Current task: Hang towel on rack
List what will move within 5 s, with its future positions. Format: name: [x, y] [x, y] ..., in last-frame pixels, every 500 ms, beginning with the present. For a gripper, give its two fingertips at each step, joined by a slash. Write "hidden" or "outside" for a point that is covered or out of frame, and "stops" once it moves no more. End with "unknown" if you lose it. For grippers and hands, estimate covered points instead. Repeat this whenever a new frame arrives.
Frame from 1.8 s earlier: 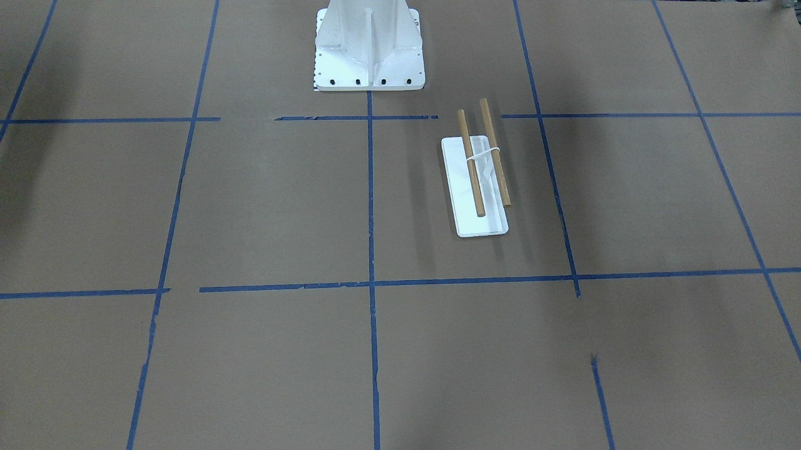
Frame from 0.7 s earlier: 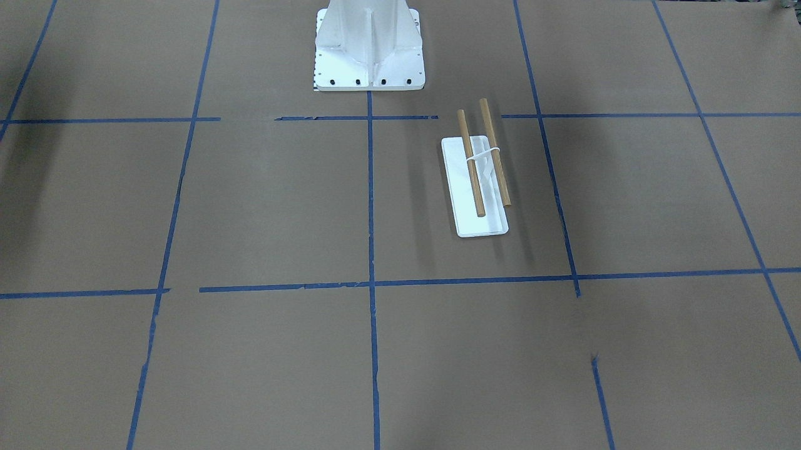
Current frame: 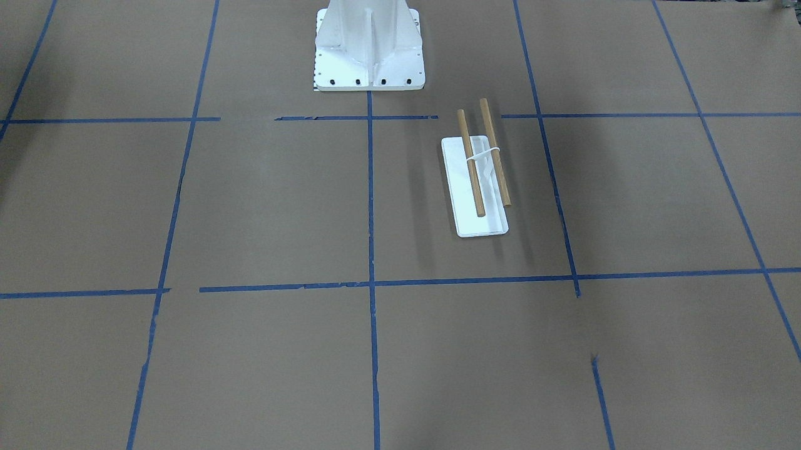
purple towel: hidden hidden hidden hidden hidden hidden hidden hidden [120, 251] [242, 238] [333, 192]
robot's left gripper: outside outside outside outside outside outside outside outside outside/[743, 192] [630, 213]/[579, 191] [484, 184]/[447, 179]
robot's right gripper: outside outside outside outside outside outside outside outside [25, 234]/[24, 235] [210, 199]/[209, 200] [321, 140]/[320, 141]

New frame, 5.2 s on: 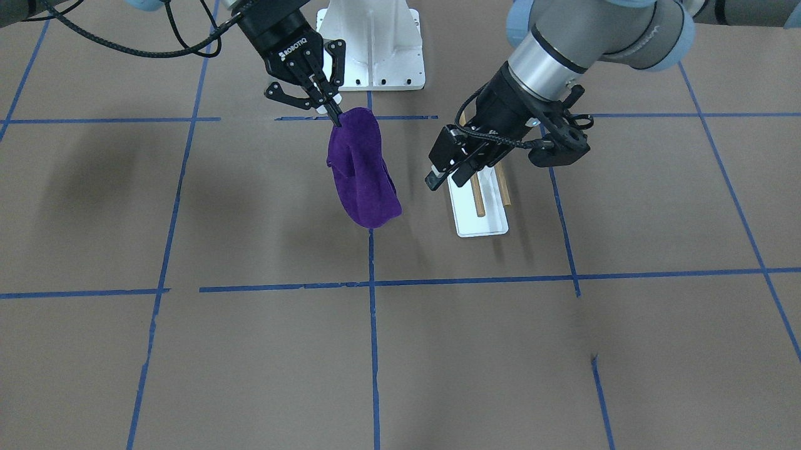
purple towel: [362, 169] [367, 165] [371, 161] [376, 157] [374, 157] [370, 157] [389, 159] [419, 162] [449, 164] [469, 162] [475, 162]
robot's left gripper: [456, 183]/[431, 185] [413, 163]/[389, 168] [388, 163]/[362, 168] [386, 164]/[362, 169] [372, 163]/[366, 164] [370, 162]/[369, 162] [382, 153]/[381, 153] [414, 130]/[413, 130] [469, 133]/[468, 133] [520, 135]/[519, 135] [533, 143]/[532, 143]
robot's right gripper: [342, 124]/[340, 125] [355, 113]/[354, 114] [358, 108]/[357, 109] [364, 102]/[363, 103] [364, 100]/[363, 101] [363, 102]/[361, 104] [350, 103]/[319, 128] [282, 162]/[234, 192] [194, 204]/[139, 231] [104, 212]/[45, 239] [68, 212]/[7, 239]

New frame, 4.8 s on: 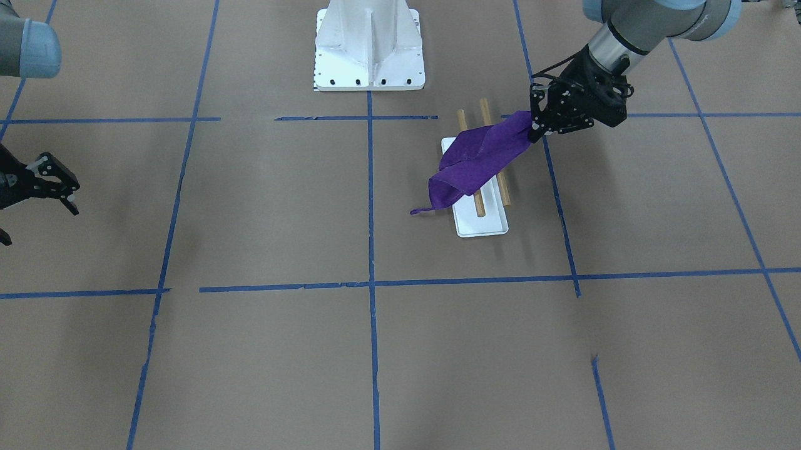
robot's left gripper: [531, 139]/[530, 139] [546, 154]/[533, 147] [637, 176]/[595, 156] [734, 173]/[694, 161] [797, 159]/[756, 152] outside/[790, 143] outside stops
robot's right gripper: [76, 212]/[15, 239] [59, 212]/outside outside outside outside outside outside stops

